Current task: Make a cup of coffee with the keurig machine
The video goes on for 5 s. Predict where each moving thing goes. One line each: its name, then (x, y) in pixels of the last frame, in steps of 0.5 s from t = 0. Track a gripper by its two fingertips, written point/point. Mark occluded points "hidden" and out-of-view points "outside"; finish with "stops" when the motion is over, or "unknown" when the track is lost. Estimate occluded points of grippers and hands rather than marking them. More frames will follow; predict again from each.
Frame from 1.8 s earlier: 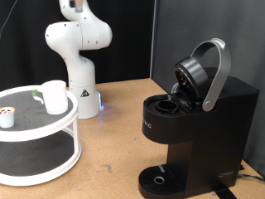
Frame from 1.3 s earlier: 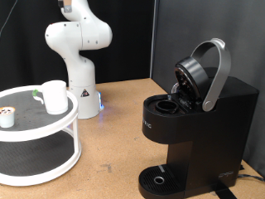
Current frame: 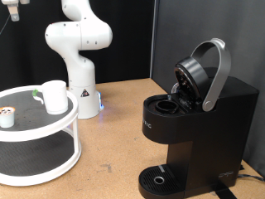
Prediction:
gripper: (14, 17)/(15, 12) (13, 23)/(14, 17) (4, 51)/(8, 42) (3, 60)/(5, 51) outside/(0, 69) outside/(1, 79) (2, 102)/(4, 89) outside/(2, 95) (1, 114)/(3, 101) (5, 118)/(7, 105) (6, 121)/(8, 108)

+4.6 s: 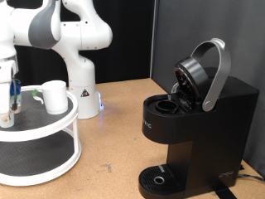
white coffee pod with orange rim: (7, 117) (7, 116) (13, 110) (27, 102) (51, 91) (68, 82) (87, 71) (107, 60) (133, 55) (152, 54) (159, 68)
gripper: (5, 119)/(7, 106) (6, 121)/(8, 109) (6, 117)/(7, 111) (12, 105)/(13, 101) (32, 98)/(33, 96) (55, 87)/(55, 85) (72, 78)/(72, 76) (90, 69)/(89, 67) (112, 56)/(110, 55) (144, 52)/(142, 50) (156, 52)/(154, 50)

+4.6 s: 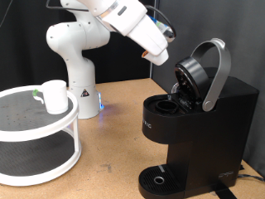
white coffee pod with orange rim: (156, 54) (159, 72) (162, 89) (165, 96) (165, 100) (166, 102) (167, 103) stops
gripper: (150, 51)/(148, 49) (155, 54)/(153, 52) (157, 75)/(155, 73) (164, 90)/(162, 87) (166, 99)/(164, 96) (167, 102)/(165, 98) (168, 103)/(166, 98) (173, 110)/(164, 92) (182, 98)/(167, 79) (175, 91)/(160, 73) (172, 97)/(158, 78)

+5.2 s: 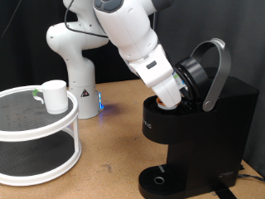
gripper: (171, 99)/(158, 80) (170, 102)/(157, 82) (171, 103)/(158, 84) (173, 99)/(160, 81) (174, 96)/(160, 79) (174, 99)/(161, 82) (174, 102)/(162, 84) (172, 105)/(160, 87) (172, 106)/(160, 88) (175, 104)/(164, 86) (171, 101)/(160, 84)

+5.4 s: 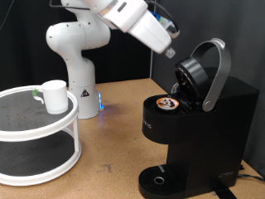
black Keurig lid with silver handle: (202, 75) (202, 75) (202, 75) (202, 75) (202, 75) (202, 75) (202, 75) (202, 75) (201, 75) (199, 75) (191, 78)
gripper: (166, 82)/(155, 68) (169, 47)/(155, 37) (176, 36)/(164, 28) (203, 22)/(184, 18) (231, 11)/(209, 9) (237, 13)/(214, 9) (248, 17)/(224, 13) (255, 30)/(233, 25) (244, 33)/(237, 31) (228, 41)/(228, 41) (215, 40)/(215, 40)

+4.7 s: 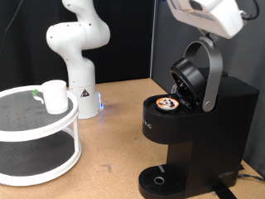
black Keurig lid with silver handle: (197, 75) (188, 80) (182, 87) (179, 95) (178, 99) stops
gripper: (224, 42)/(224, 42) (204, 39)/(204, 39) (177, 48)/(177, 48) (158, 63)/(158, 63) (142, 91)/(142, 91) (141, 101)/(141, 101) (142, 99)/(142, 99) (142, 99)/(142, 99) (138, 93)/(138, 93) (142, 78)/(142, 78) (143, 85)/(143, 85)

